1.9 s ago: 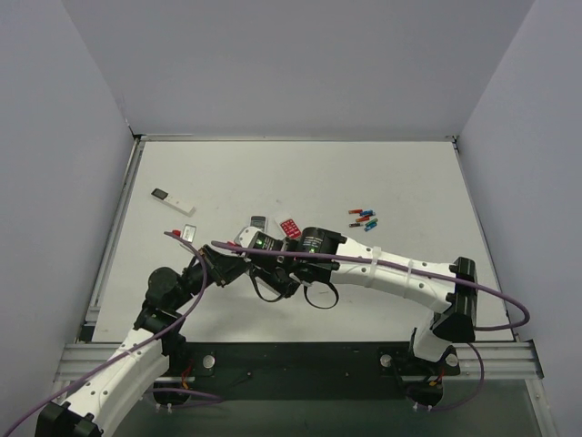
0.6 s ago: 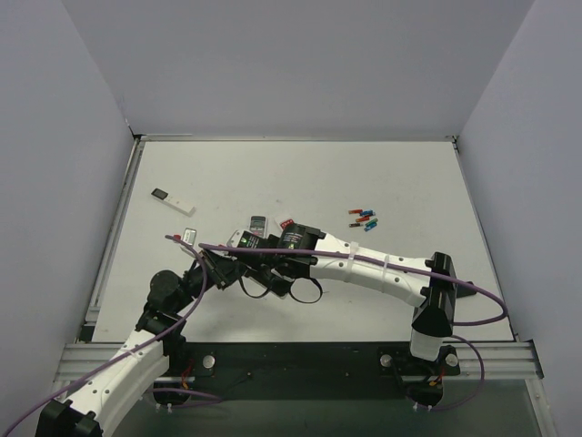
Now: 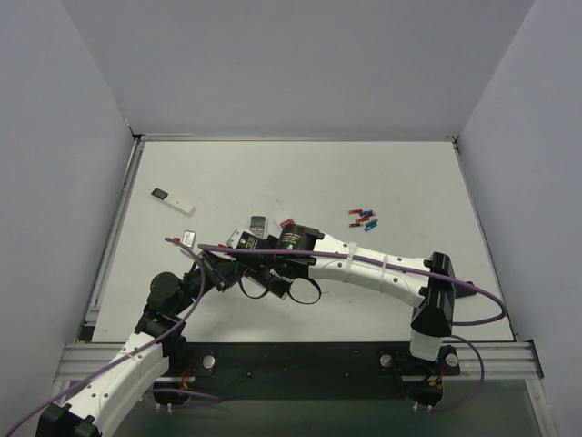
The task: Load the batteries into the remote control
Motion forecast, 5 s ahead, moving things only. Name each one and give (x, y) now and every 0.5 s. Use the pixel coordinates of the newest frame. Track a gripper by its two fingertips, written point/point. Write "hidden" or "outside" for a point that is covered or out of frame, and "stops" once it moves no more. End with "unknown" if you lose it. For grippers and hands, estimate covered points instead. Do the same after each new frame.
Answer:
white remote control: (261, 280) (262, 281) (266, 285) stops
green battery: hidden hidden (283, 295) (281, 303) (279, 309) hidden hidden hidden hidden hidden hidden
robot's left gripper: (254, 264)/(254, 262) (255, 266)/(255, 263) (260, 273)/(261, 269) (267, 272)/(269, 269) stops
robot's right gripper: (278, 286)/(281, 282) (274, 289)/(280, 278) (283, 287)/(288, 272) (289, 309)/(288, 297) (289, 313)/(286, 303) (286, 320)/(282, 310) (284, 321)/(280, 312) (280, 321)/(277, 313) (277, 319)/(274, 312) (274, 316)/(272, 310) (274, 306)/(273, 302)

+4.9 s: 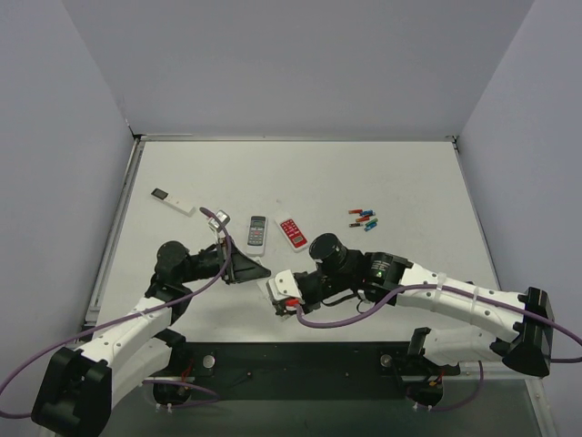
white remote control: (267, 289) (267, 291) (267, 294) (267, 294) (268, 282) (270, 276) (269, 271) (268, 266) (262, 261) (256, 261) (254, 266)
green battery: hidden hidden hidden (281, 311) (282, 298) (284, 290) (282, 283) (281, 277) (275, 272) (269, 273) (266, 277)
robot's left gripper: (270, 273)/(270, 272) (271, 274)/(270, 273) (271, 278)/(271, 277) (270, 281)/(272, 280) (270, 270)/(271, 270) (270, 263)/(271, 262) (270, 260)/(270, 260) (259, 256)/(260, 257) (263, 254)/(266, 253) (257, 250)/(260, 249) (254, 257)/(258, 257)
robot's right gripper: (275, 310)/(273, 305) (275, 304)/(273, 300) (275, 307)/(273, 302) (274, 293)/(278, 271) (280, 308)/(286, 294) (282, 299)/(285, 293) (286, 293)/(287, 290) (284, 283)/(285, 281) (274, 278)/(275, 276) (292, 252)/(306, 247) (365, 209)/(388, 217)

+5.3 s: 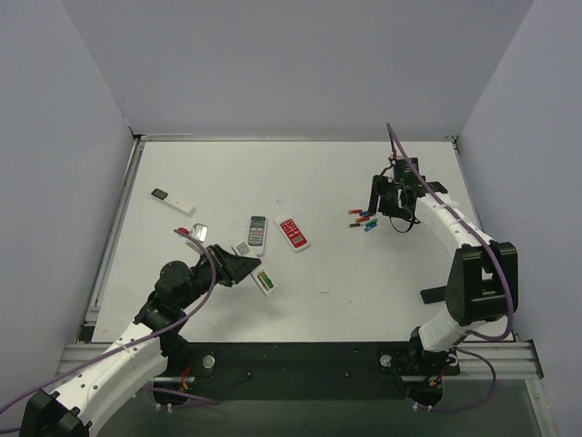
green battery: (371, 222) (371, 222) hidden hidden hidden hidden hidden hidden (339, 274) stops
robot's right gripper: (370, 211)/(387, 213) (366, 220)/(383, 214) (367, 225)/(381, 217) (364, 225)/(377, 217) (367, 223)/(375, 218) (347, 228)/(358, 227) (331, 273)/(342, 273) (329, 274)/(347, 276) (326, 269)/(351, 266) (335, 276)/(344, 267) (333, 273)/(336, 267)

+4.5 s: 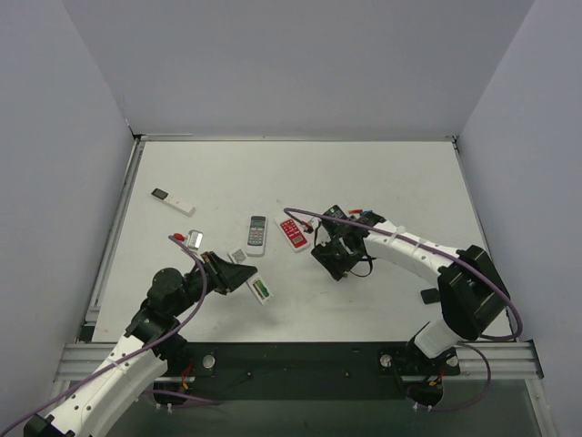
green battery: (263, 289) (264, 289) (264, 290) (266, 290) (268, 283) hidden hidden hidden hidden hidden (262, 273)
green battery: (341, 275) (341, 275) (340, 274) hidden hidden hidden hidden hidden hidden hidden (260, 275)
robot's left gripper: (252, 267)/(255, 267) (252, 268)/(256, 268) (253, 269)/(257, 269) (256, 269)/(259, 269) (257, 261)/(259, 261) (256, 258)/(258, 259) (256, 257)/(258, 258) (255, 256)/(256, 256) stops
robot's right gripper: (335, 276)/(344, 266) (333, 273)/(336, 267) (335, 274)/(335, 273) (305, 244)/(306, 243) (263, 267)/(263, 266) (258, 276)/(259, 275) (258, 277)/(259, 276) (257, 275)/(258, 274) (259, 275)/(260, 275) (258, 275)/(259, 274) (255, 279)/(260, 274)

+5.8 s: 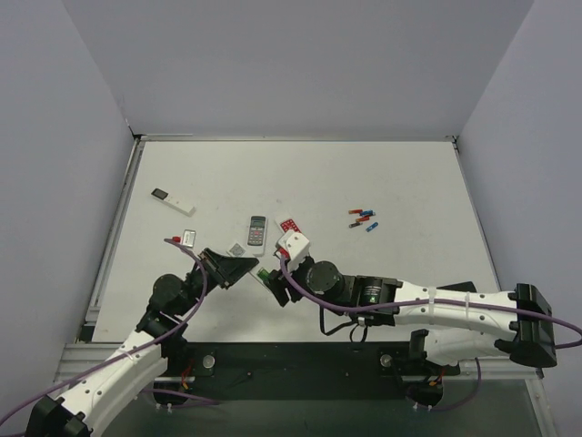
white remote control: (251, 267) (261, 270) (265, 272) (267, 274) (268, 276) (268, 276) (267, 272) (263, 268) (251, 270) (245, 275) (245, 279)
green battery: (266, 276) (274, 283) hidden hidden hidden hidden hidden hidden (258, 282) (257, 286) (256, 290)
green battery: (263, 278) (270, 285) (273, 289) (274, 293) (275, 296) (276, 296) (276, 294) hidden (256, 284) (255, 288) (254, 292)
robot's left gripper: (255, 259)/(257, 258) (266, 264)/(267, 263) (273, 268)/(274, 269) (274, 270)/(275, 270) (274, 269)/(275, 270) (274, 269)/(275, 269) (272, 265)/(273, 265) (270, 264)/(271, 265) (251, 260)/(255, 260) (244, 267)/(249, 266) (244, 272)/(249, 271)
robot's right gripper: (265, 280)/(278, 265) (286, 284)/(289, 265) (279, 290)/(278, 278) (271, 292)/(269, 284) (268, 292)/(267, 287) (267, 290)/(266, 288) (265, 286)/(265, 286) (264, 299)/(261, 286) (279, 281)/(294, 250) (313, 283)/(327, 274) (315, 291)/(326, 286)

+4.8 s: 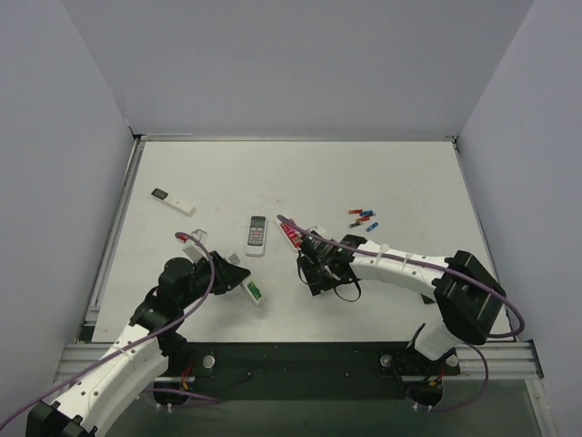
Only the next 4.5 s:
robot's right gripper: (316, 291)/(328, 286) (316, 294)/(326, 290) (320, 292)/(326, 290) (315, 288)/(332, 283) (313, 277)/(333, 272) (315, 280)/(334, 273) (338, 291)/(358, 284) (303, 289)/(321, 278) (251, 295)/(268, 277) (262, 296)/(267, 289)

